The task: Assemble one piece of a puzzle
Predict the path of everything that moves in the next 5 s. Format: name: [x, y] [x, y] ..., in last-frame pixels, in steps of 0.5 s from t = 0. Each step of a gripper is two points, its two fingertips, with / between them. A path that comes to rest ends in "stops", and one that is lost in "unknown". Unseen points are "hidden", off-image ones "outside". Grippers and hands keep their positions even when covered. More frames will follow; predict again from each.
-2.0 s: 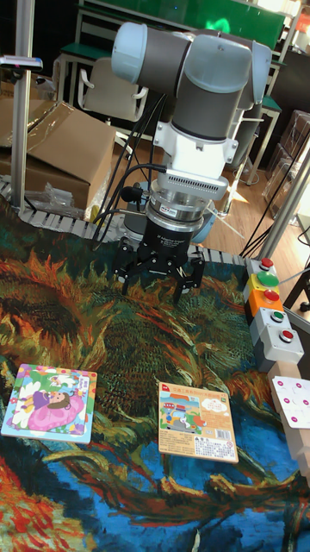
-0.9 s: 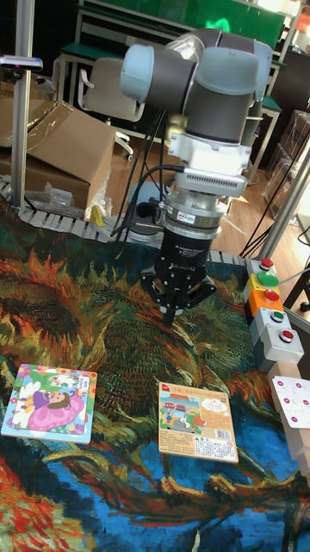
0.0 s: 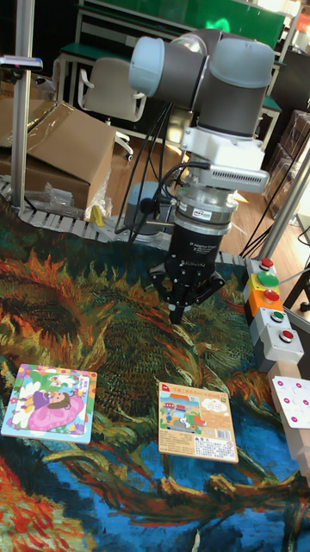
black two-finger gripper: [173, 323]/[178, 323] [183, 325]/[187, 325] [178, 326]/[188, 323] [165, 329]/[178, 323] [159, 338]/[169, 329] [164, 355]/[172, 342] [166, 363]/[173, 350] [172, 369]/[177, 355] [180, 375]/[183, 360] [185, 386]/[187, 370] [189, 399]/[191, 382]

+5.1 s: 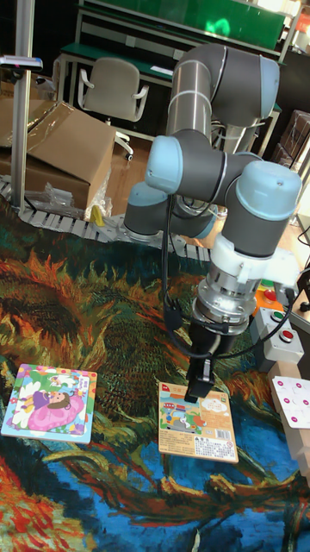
black two-finger gripper: [190, 401]/[192, 385] [194, 414]/[195, 393] [197, 423]/[198, 399] [200, 428]/[199, 404] [202, 432]/[201, 407] [202, 431]/[201, 407] [200, 432]/[199, 408] [196, 434]/[195, 409] [195, 434]/[194, 409] [193, 435]/[192, 408] [192, 435]/[191, 407]

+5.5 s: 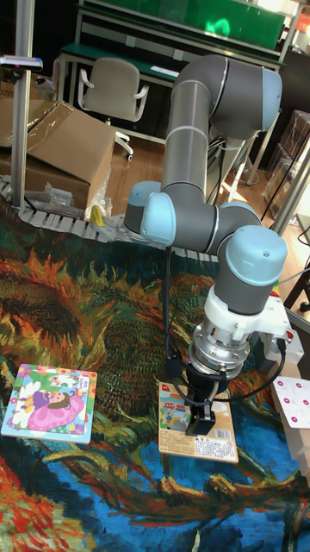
small cartoon puzzle piece: [188, 421] [188, 421] [188, 421] [188, 421] [188, 421] [188, 421] [188, 421] [188, 421] [189, 421] [189, 422] [189, 415]
black two-finger gripper: [191, 435]/[190, 405] [192, 435]/[191, 406] [192, 436]/[191, 407] [193, 437]/[192, 408] [193, 437]/[192, 408] [194, 437]/[193, 409] [194, 436]/[193, 410] [193, 434]/[192, 411] [192, 432]/[191, 417] [191, 430]/[191, 425] [190, 423]/[191, 418]

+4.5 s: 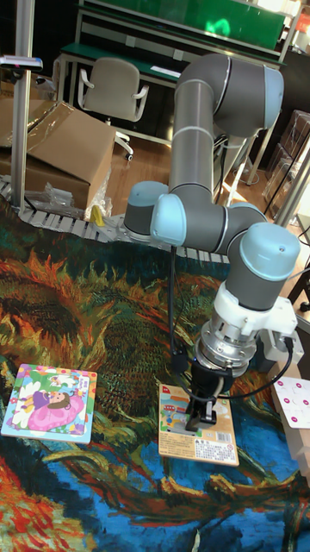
small cartoon puzzle piece: [189, 422] [189, 415] [184, 410] [175, 406] [166, 403] [154, 400] [132, 397] [114, 394] [101, 393] [96, 389] [91, 385]
black two-finger gripper: [191, 430]/[191, 425] [190, 423]/[191, 418] [184, 418]/[185, 414] [174, 415]/[175, 410] [165, 411]/[166, 407] [152, 408]/[153, 404] [130, 405]/[131, 400] [112, 402]/[113, 398] [99, 401]/[100, 397] [93, 397]/[94, 393] [88, 393]/[89, 389]

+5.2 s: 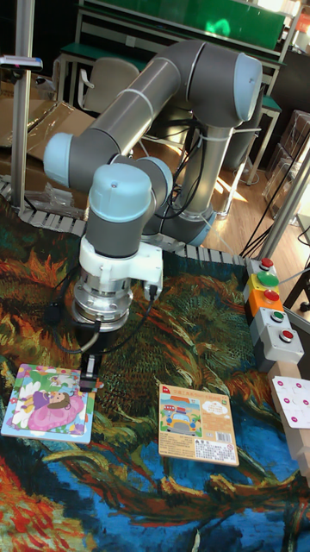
small cartoon puzzle piece: [89, 384] [82, 382] [73, 380] [68, 379] [66, 378] [65, 377] [64, 377] [64, 378] [64, 378] [64, 380] [64, 382]
black two-finger gripper: [85, 391]/[86, 388] [78, 390]/[79, 386] [70, 388]/[71, 384] [65, 386]/[66, 383] [64, 385]/[65, 382] [62, 384]/[63, 380] [62, 384]/[62, 381] [62, 385]/[62, 381] [62, 385]/[62, 381] [62, 383]/[63, 380] [62, 381]/[63, 378]

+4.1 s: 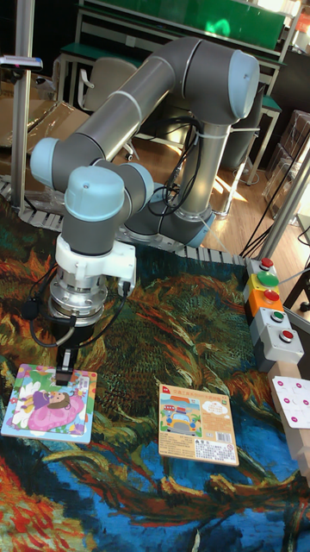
black two-finger gripper: [62, 385]/[62, 381] [62, 383]/[63, 379] [62, 380]/[63, 377] [62, 380]/[63, 377] [61, 384]/[62, 381] [59, 387]/[60, 384] [60, 392]/[61, 389] [62, 397]/[63, 394] [63, 400]/[64, 397] stops

